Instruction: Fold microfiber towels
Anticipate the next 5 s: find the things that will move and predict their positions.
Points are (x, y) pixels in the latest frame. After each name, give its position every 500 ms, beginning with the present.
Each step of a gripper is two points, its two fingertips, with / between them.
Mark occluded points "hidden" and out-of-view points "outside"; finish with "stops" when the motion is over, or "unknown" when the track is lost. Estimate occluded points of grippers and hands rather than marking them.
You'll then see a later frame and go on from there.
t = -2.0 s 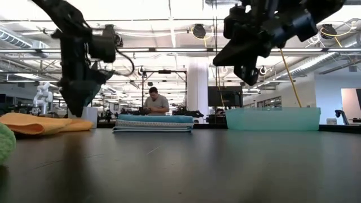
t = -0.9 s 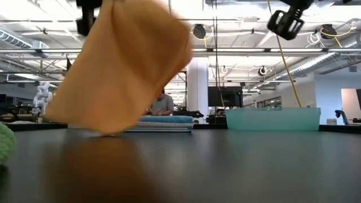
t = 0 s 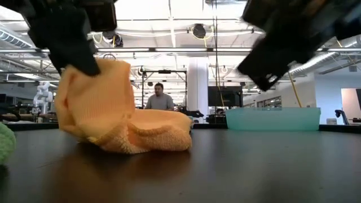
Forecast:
orange microfiber towel: (117, 114) (102, 133) (100, 133) (100, 133) (100, 133) (114, 126) (153, 108) (150, 111) (148, 113) (161, 101) (197, 74)
left gripper: (98, 74)/(94, 74) outside (145, 77)/(139, 76) (152, 106)/(145, 104) (159, 122)/(152, 120) (169, 93)/(166, 92) (168, 43)/(165, 43) (163, 51)/(160, 51) (161, 55)/(158, 55) (159, 42)/(155, 42) (155, 21)/(152, 21)
right gripper: (237, 68)/(248, 76) (187, 69)/(188, 80) (209, 74)/(210, 94) (220, 76)/(222, 97) (229, 77)/(231, 98) (239, 65)/(239, 89) (231, 38)/(237, 69) (208, 83)/(220, 108) (197, 113)/(208, 128) (225, 75)/(229, 79) (263, 11)/(266, 15)

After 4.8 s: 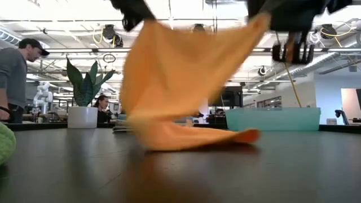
orange microfiber towel: (182, 83) (219, 59) (210, 41) (207, 65) (210, 105) (230, 125) (228, 133) (226, 138) (227, 138) (233, 138) (231, 137)
left gripper: (155, 21)/(152, 21) outside outside outside (148, 77)/(144, 77) (150, 88)/(146, 88) (155, 98)/(153, 97) (165, 89)/(168, 81) (156, 133)/(159, 129) (168, 121)/(172, 116) (187, 93)/(191, 89)
right gripper: (263, 11)/(266, 15) outside outside outside (341, 75)/(345, 75) (324, 87)/(329, 87) (303, 101)/(308, 101) (309, 99)/(315, 100) (329, 126)/(336, 127) (291, 128)/(298, 129) (273, 95)/(277, 97)

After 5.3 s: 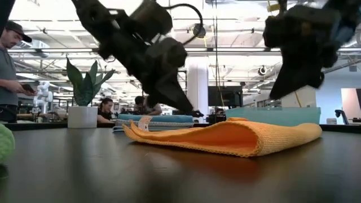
orange microfiber towel: (230, 137) (267, 142) (293, 138) (299, 136) (295, 135) stops
left gripper: (191, 114)/(193, 111) (203, 129)/(207, 126) (232, 94)/(236, 91) (233, 113)/(237, 110) (251, 111)/(254, 108) (212, 102)/(214, 98) (188, 103)/(190, 98) (191, 115)/(194, 111) (198, 131)/(201, 127) (199, 136)/(205, 130) (202, 135)/(208, 129)
right gripper: (270, 97)/(275, 100) (297, 128)/(305, 130) (293, 95)/(299, 97) (312, 103)/(318, 108) outside (320, 85)/(327, 88) (297, 83)/(304, 87) (275, 88)/(280, 92) (256, 95)/(260, 99) (235, 121)/(239, 123) (228, 129)/(232, 131)

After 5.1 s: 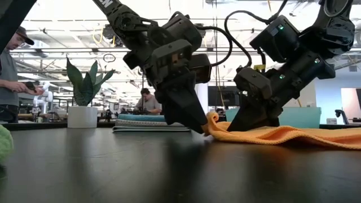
left gripper: (203, 134)/(209, 129) (206, 131)/(211, 125) (201, 134)/(205, 131) (188, 125)/(192, 121) (199, 116)/(203, 113) (210, 108)/(213, 105) (208, 117)/(213, 113) (204, 122)/(209, 118) (203, 125)/(209, 121) stops
right gripper: (227, 130)/(231, 133) (226, 130)/(230, 133) (225, 131)/(229, 133) (225, 131)/(229, 133) (238, 116)/(242, 119) (251, 102)/(256, 105) (306, 96)/(311, 100) outside outside outside outside

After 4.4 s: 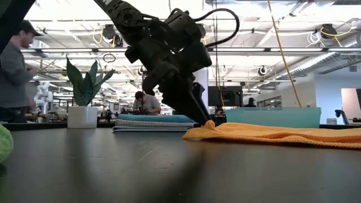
left gripper: (205, 126)/(210, 121) (204, 127)/(209, 122) (203, 128)/(208, 123) (202, 128)/(208, 124) (204, 128)/(209, 124) (205, 129)/(210, 125) (205, 121)/(209, 117) (204, 112)/(208, 108) (196, 118)/(200, 114) (218, 92)/(223, 87) (207, 121)/(211, 117)

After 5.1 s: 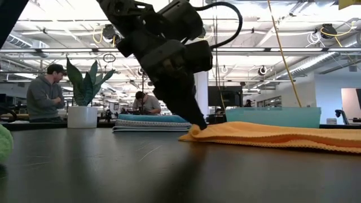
left gripper: (203, 130)/(207, 127) (200, 132)/(204, 129) (196, 134)/(200, 131) (193, 135)/(197, 133) (194, 135)/(198, 133) (194, 135)/(198, 133) (197, 125)/(201, 122) (219, 90)/(223, 87) (235, 128)/(239, 125) (229, 118)/(233, 116) (234, 111)/(237, 108)

